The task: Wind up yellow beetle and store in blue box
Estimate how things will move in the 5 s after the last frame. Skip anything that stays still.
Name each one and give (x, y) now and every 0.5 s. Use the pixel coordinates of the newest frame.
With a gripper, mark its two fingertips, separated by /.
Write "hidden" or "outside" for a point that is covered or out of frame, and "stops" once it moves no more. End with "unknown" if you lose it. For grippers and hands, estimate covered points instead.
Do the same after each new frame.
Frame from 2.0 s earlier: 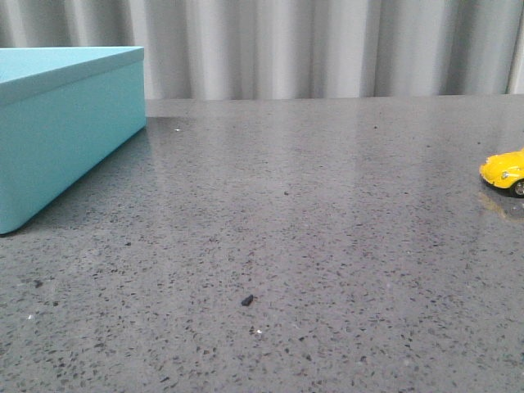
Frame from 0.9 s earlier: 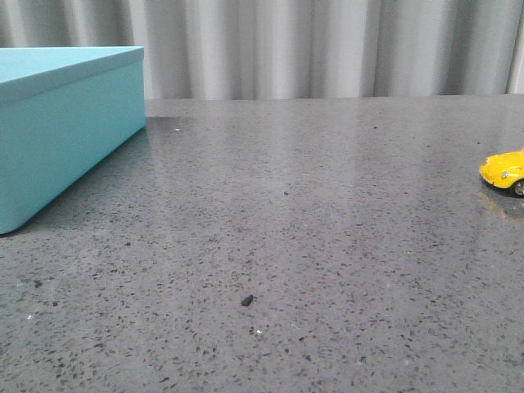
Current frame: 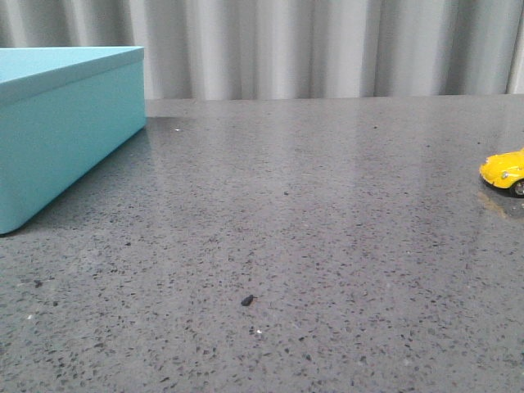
yellow toy Beetle car: (506, 172) (506, 172) (506, 172) (506, 172) (506, 172) (506, 171) (504, 169) (503, 167) (503, 167) (484, 167) (439, 168)

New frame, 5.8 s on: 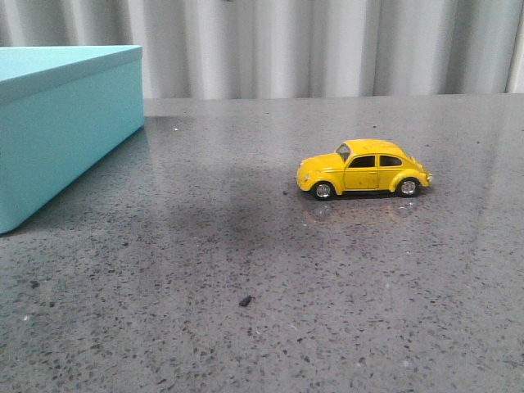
robot's left gripper: (235, 29)/(265, 46) (325, 95)/(344, 123) (355, 132)/(378, 164) (361, 178)/(386, 209) (367, 202)/(386, 225) (380, 119)/(398, 132) (119, 34)/(136, 35) (27, 166)/(47, 167) (20, 69)/(45, 68) outside outside

